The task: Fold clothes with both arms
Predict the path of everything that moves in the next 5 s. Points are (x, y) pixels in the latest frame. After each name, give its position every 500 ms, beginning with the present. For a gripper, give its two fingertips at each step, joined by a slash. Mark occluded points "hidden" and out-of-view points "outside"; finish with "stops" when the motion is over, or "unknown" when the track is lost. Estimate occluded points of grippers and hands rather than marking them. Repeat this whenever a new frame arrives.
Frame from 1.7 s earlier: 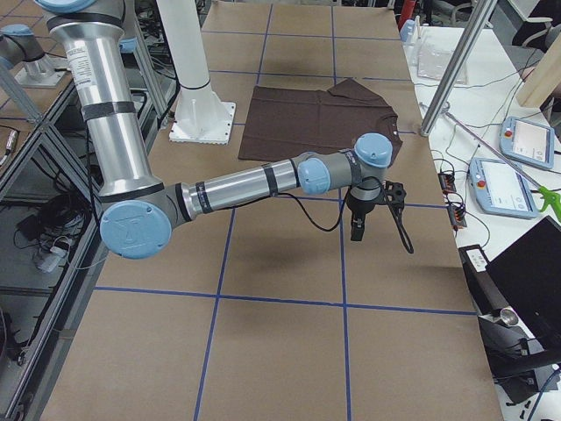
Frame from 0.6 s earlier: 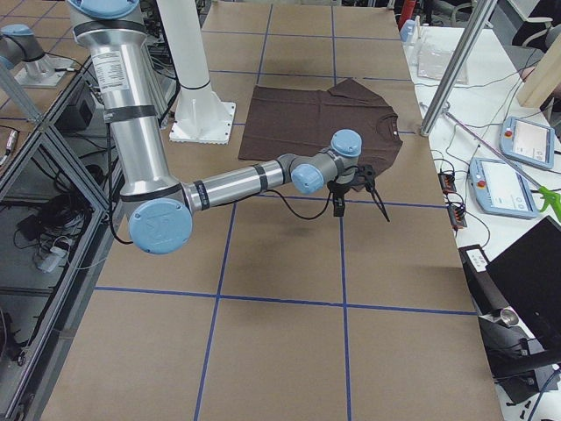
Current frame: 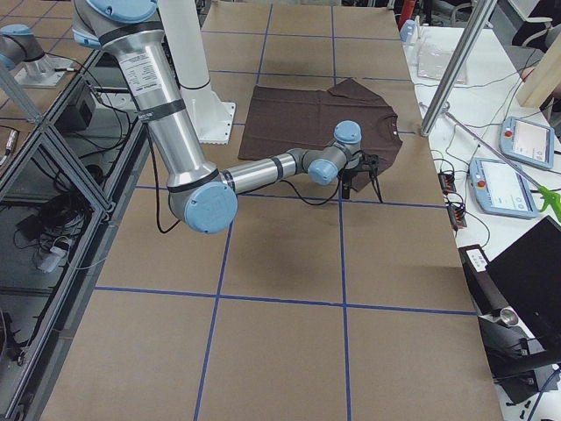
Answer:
robot's left gripper: outside/(333, 2) outside/(333, 2) outside/(331, 3) outside/(330, 3) outside/(329, 3) (332, 0)/(327, 4) (331, 1)/(326, 4) (333, 0)/(327, 4) (335, 6)/(330, 9) (337, 37)/(337, 43) (342, 62)/(344, 69)
robot's right gripper: (349, 180)/(347, 198) (362, 181)/(360, 198) (360, 184)/(357, 199) (358, 184)/(356, 197) (357, 190)/(357, 192) (360, 182)/(360, 182) (360, 160)/(360, 160) (362, 145)/(362, 146) (362, 137)/(361, 142) (365, 129)/(360, 146) (369, 149)/(364, 168)

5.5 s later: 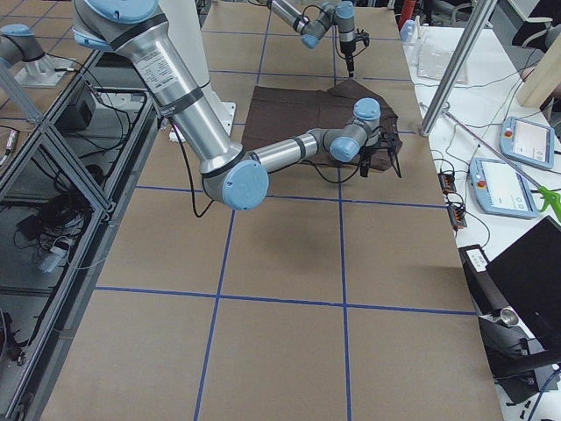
robot's left gripper: (348, 72)/(350, 78) (346, 76)/(348, 83) (346, 79)/(348, 84) (347, 80)/(348, 84) (349, 83)/(349, 83) (352, 83)/(352, 83) (350, 94)/(350, 95) (352, 99)/(353, 102) (339, 89)/(341, 94) (329, 81)/(330, 85) (329, 81)/(330, 85)
robot's right gripper: (368, 158)/(365, 176) (368, 156)/(365, 175) (367, 156)/(365, 174) (367, 156)/(364, 175) (367, 156)/(364, 175) (367, 157)/(364, 176) (367, 158)/(364, 176) (364, 153)/(361, 172) (333, 131)/(327, 149) (287, 125)/(276, 141) (264, 139)/(251, 151)

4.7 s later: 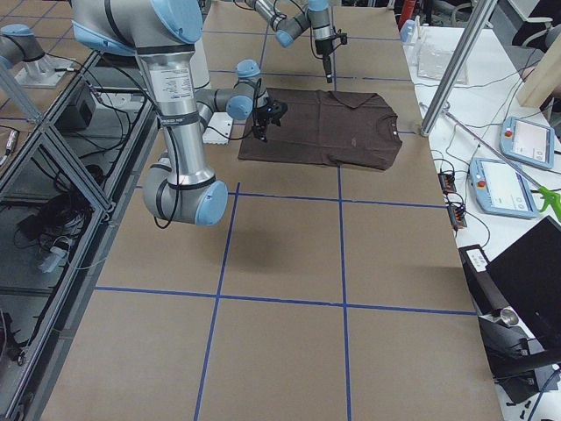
robot's left gripper: (329, 81)/(329, 85) (329, 81)/(330, 85) (330, 80)/(331, 84) (330, 80)/(331, 83) (330, 79)/(331, 83) (330, 79)/(331, 83) (312, 74)/(314, 76) (274, 78)/(276, 81) (254, 85)/(257, 90) stops
robot's right gripper: (278, 128)/(265, 142) (257, 145)/(244, 155) (247, 148)/(235, 158) (247, 150)/(235, 159) (247, 153)/(236, 161) (243, 155)/(243, 155) (247, 151)/(247, 151) stops

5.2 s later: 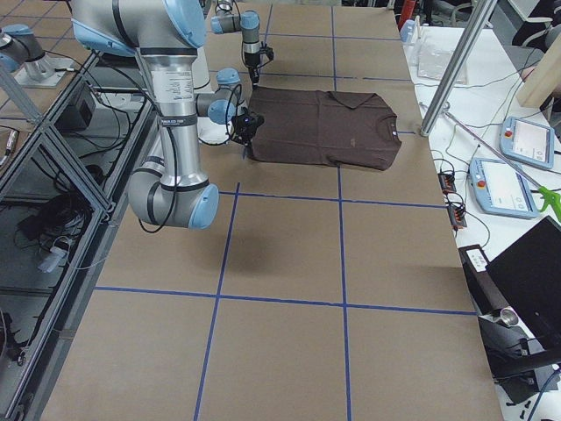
dark brown T-shirt: (320, 127) (316, 126) (317, 125) (321, 125) (329, 125) (338, 125) stops
robot's left gripper: (254, 90)/(255, 91) (251, 85)/(252, 85) (238, 76)/(238, 76) (266, 79)/(266, 79) (315, 80)/(315, 80) (336, 79)/(336, 79) (345, 82)/(345, 82) (350, 84)/(351, 85) (351, 83)/(353, 85) (347, 81)/(349, 83) (347, 81)/(349, 83)
robot's right gripper: (250, 148)/(249, 148) (249, 146)/(249, 146) (241, 136)/(240, 137) (271, 130)/(271, 130) (319, 142)/(319, 142) (356, 145)/(355, 146) (363, 154)/(363, 154) (367, 152)/(363, 158) (366, 137)/(357, 150) (329, 139)/(316, 154) (311, 152)/(299, 163)

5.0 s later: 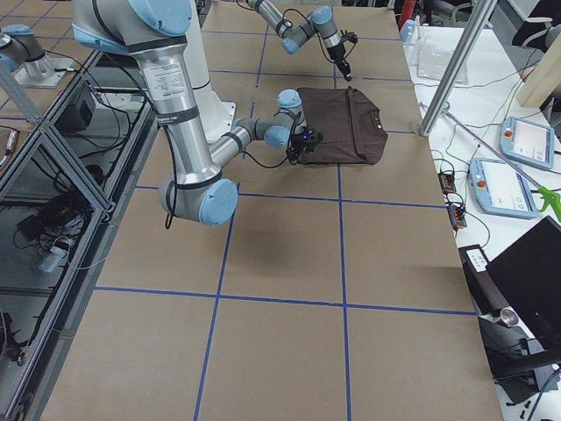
dark brown T-shirt: (339, 126) (339, 126) (331, 129) (306, 136) (282, 143) (272, 146) stops
robot's left gripper: (347, 81)/(349, 83) (346, 82)/(349, 83) (346, 83)/(348, 84) (346, 82)/(348, 84) (334, 87)/(336, 87) (304, 95)/(307, 95) (275, 96)/(278, 97) (271, 103)/(274, 105) (275, 103)/(278, 105) (279, 102)/(281, 103) (285, 99)/(285, 99)
robot's right gripper: (312, 151)/(299, 163) (308, 156)/(300, 164) (303, 159)/(303, 159) (281, 150)/(281, 150) (223, 135)/(222, 136) (238, 140)/(229, 149) (273, 148)/(259, 163) (280, 152)/(266, 167) stops

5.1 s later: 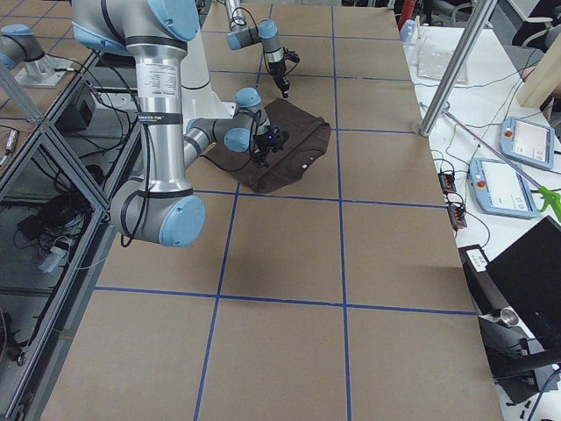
dark brown T-shirt: (272, 146) (272, 146) (272, 146) (272, 145) (275, 143) (278, 141) (290, 136) (312, 126) (322, 123) stops
robot's left gripper: (285, 99)/(285, 99) (278, 100)/(281, 102) (274, 102)/(278, 104) (274, 101)/(277, 104) (275, 103)/(275, 103) (279, 100)/(279, 100) (303, 91)/(303, 91) (349, 92)/(349, 92) (369, 90)/(371, 92) (340, 82)/(342, 83) (335, 79)/(337, 81)
robot's right gripper: (281, 151)/(267, 166) (281, 150)/(267, 165) (281, 150)/(267, 165) (281, 149)/(267, 165) (281, 149)/(268, 164) (281, 149)/(268, 164) (281, 150)/(268, 165) (282, 150)/(269, 165) (286, 142)/(273, 157) (292, 120)/(282, 135) (286, 117)/(283, 129)

